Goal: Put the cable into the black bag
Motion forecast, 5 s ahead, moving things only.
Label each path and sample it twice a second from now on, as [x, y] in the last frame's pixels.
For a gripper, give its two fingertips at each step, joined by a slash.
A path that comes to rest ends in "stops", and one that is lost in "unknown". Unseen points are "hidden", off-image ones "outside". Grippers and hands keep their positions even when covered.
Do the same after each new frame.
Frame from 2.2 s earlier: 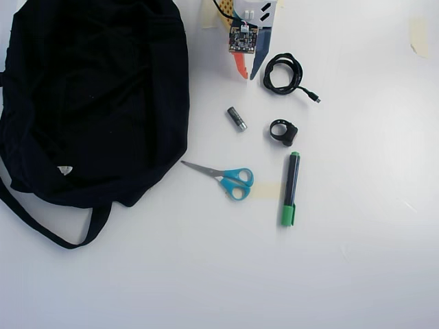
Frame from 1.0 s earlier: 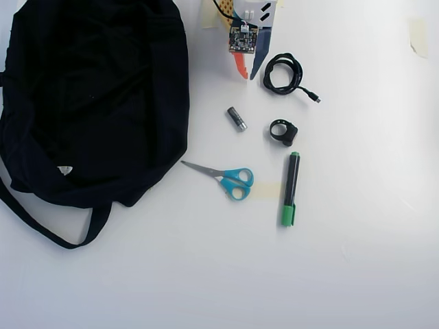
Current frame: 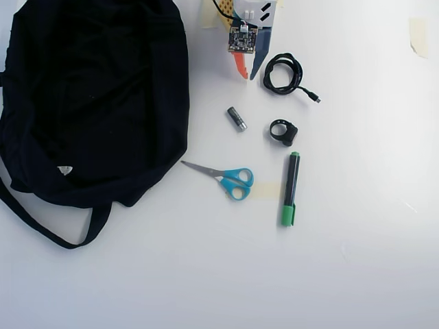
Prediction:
gripper: [251, 82]/[251, 82] [256, 93]/[255, 93] [268, 116]/[268, 116] [282, 153]/[282, 153] [282, 181]/[282, 181] [280, 179]/[280, 179] [286, 156]/[286, 156] [306, 124]/[306, 124] [304, 81]/[304, 81] [301, 74]/[301, 75] [302, 78]/[293, 88]

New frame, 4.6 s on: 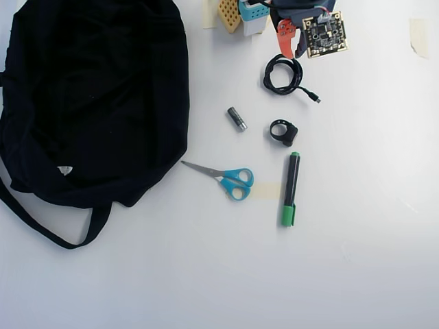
coiled black USB cable: [287, 76] [287, 76] [287, 76] [287, 76] [287, 76] [287, 76] [287, 76] [288, 76] [293, 77] [299, 78] [304, 80]
gripper: [300, 74]/[300, 74] [299, 81]/[284, 97] [311, 88]/[296, 105] [311, 83]/[296, 101] [297, 84]/[281, 100] [292, 85]/[277, 101] [291, 87]/[275, 102] [290, 86]/[278, 97] [289, 86]/[286, 89] [289, 86]/[289, 86] [295, 91]/[295, 91]

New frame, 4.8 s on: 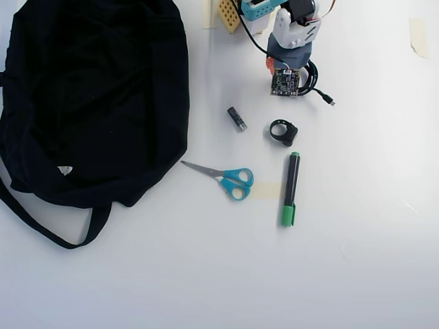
coiled black USB cable: [303, 78] [306, 83] [310, 88] [293, 93] [248, 98] [203, 91] [149, 67] [110, 55] [91, 66] stops
gripper: [292, 88]/[291, 88] [303, 96]/[302, 97] [308, 103]/[307, 104] [266, 109]/[265, 110] [229, 108]/[228, 109] [186, 99]/[184, 99] [115, 45]/[114, 44] [91, 51]/[90, 50] [81, 49]/[65, 32] [150, 72]/[149, 71] [217, 85]/[217, 85]

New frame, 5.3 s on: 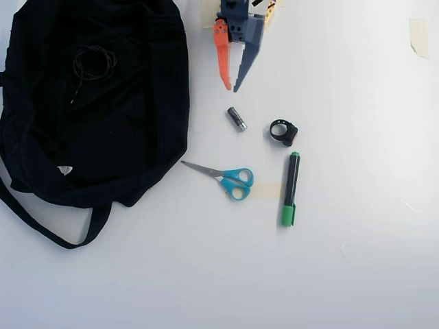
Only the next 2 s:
gripper: [237, 95]/[237, 95] [249, 97]/[249, 97] [246, 92]/[246, 92] [246, 82]/[246, 83] [246, 82]/[246, 83]

